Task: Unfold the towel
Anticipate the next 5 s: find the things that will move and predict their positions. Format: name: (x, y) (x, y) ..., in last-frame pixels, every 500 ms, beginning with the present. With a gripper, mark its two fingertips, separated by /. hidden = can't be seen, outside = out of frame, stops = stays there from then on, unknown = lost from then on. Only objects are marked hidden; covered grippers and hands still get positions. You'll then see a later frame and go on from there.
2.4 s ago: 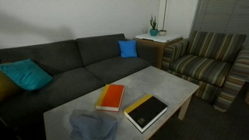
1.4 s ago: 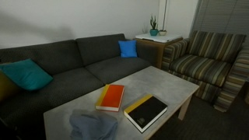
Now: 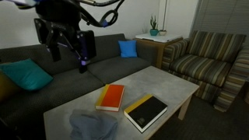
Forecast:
gripper: (85, 70)/(60, 61) (68, 80)/(51, 67) (56, 104)/(42, 91) (68, 106)/(53, 95) (81, 114)/(68, 105) (92, 127)/(80, 117) (93, 131)/(80, 122) (91, 131)/(81, 123) (92, 129)/(85, 124) (100, 113)/(100, 113) (100, 110)/(97, 108)

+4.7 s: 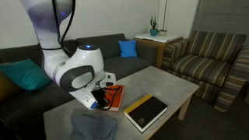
blue-gray towel: (94, 126) (94, 126) (94, 126) (94, 127) (95, 127) (102, 120) (108, 112) (112, 95) (117, 79) (116, 69) (104, 76)
gripper: (103, 107)/(102, 107) (93, 120)/(86, 115) (92, 137)/(79, 126) (81, 138)/(71, 129) (81, 137)/(77, 132) (95, 114)/(94, 114) (108, 93)/(108, 92) (119, 71)/(119, 70) (123, 43)/(122, 42) (102, 64)/(102, 63) (83, 68)/(83, 67)

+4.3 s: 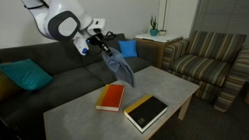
blue-gray towel: (120, 67) (108, 74) (95, 80) (84, 87) (78, 94) (82, 99) (95, 105) (104, 107) (107, 107) stops
gripper: (111, 55)/(110, 55) (89, 70)/(88, 69) (74, 64)/(74, 63) (74, 71)/(74, 70) (68, 78)/(68, 77) (76, 82)/(75, 81) (91, 87)/(90, 87) (105, 87)/(103, 87) (122, 79)/(115, 76) (109, 88)/(102, 82) (95, 99)/(90, 92)

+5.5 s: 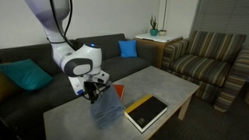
blue-gray towel: (107, 107) (107, 107) (107, 107) (107, 107) (107, 107) (109, 107) (110, 107) (112, 105) stops
gripper: (93, 103)/(91, 99) (95, 107)/(92, 103) (101, 109)/(94, 102) (106, 109)/(99, 101) (107, 107)/(104, 104) (111, 99)/(110, 98) (121, 90)/(120, 89) (125, 85)/(122, 83) (127, 84)/(121, 79) (116, 97)/(112, 89) (118, 101)/(114, 92)

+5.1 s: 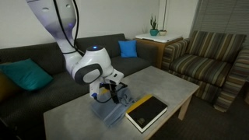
blue-gray towel: (112, 105) (112, 105) (112, 105) (112, 105) (113, 105) (115, 102) (129, 85) (153, 55) (147, 62) (130, 86) (121, 93)
gripper: (118, 102)/(115, 92) (118, 101)/(115, 91) (124, 101)/(120, 91) (128, 97)/(125, 89) (129, 91)/(128, 88) (129, 77)/(129, 77) (135, 60)/(135, 60) (152, 30)/(152, 30) (149, 24)/(149, 24) (125, 70)/(124, 70) (104, 79)/(104, 79)

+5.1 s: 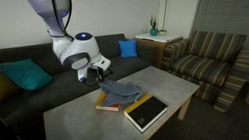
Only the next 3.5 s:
blue-gray towel: (120, 93) (117, 93) (111, 95) (106, 99) (103, 102) (101, 104) stops
gripper: (103, 80)/(103, 79) (96, 81)/(96, 81) (87, 87)/(87, 87) (75, 101)/(75, 101) (70, 109)/(70, 106) (77, 104)/(76, 95) (92, 90)/(86, 81) (98, 79)/(90, 71)

